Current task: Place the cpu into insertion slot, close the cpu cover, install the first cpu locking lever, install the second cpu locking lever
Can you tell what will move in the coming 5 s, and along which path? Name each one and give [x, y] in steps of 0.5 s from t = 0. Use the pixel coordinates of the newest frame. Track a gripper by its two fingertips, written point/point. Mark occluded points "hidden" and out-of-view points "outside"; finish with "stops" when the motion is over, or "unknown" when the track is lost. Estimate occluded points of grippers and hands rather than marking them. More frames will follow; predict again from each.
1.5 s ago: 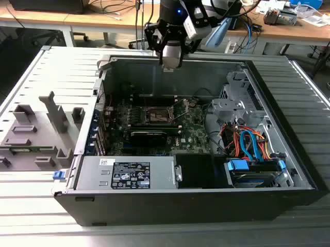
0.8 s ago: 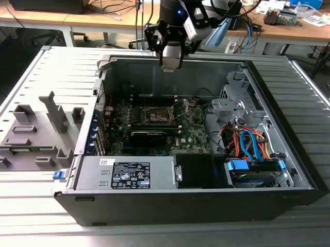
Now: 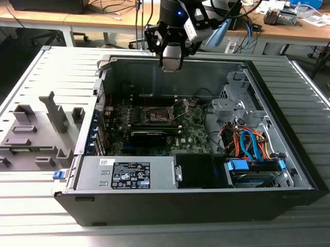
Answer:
silver square CPU: [171, 65] [171, 66] [170, 68] [170, 70] [170, 71] [170, 72] [170, 74] [170, 74] [170, 75] stops
gripper: [178, 67]/[162, 66] [178, 68]/[162, 67] [178, 70]/[162, 69] [178, 74]/[162, 73] [178, 74]/[162, 73] [178, 75]/[162, 74] [178, 76]/[162, 75] stops

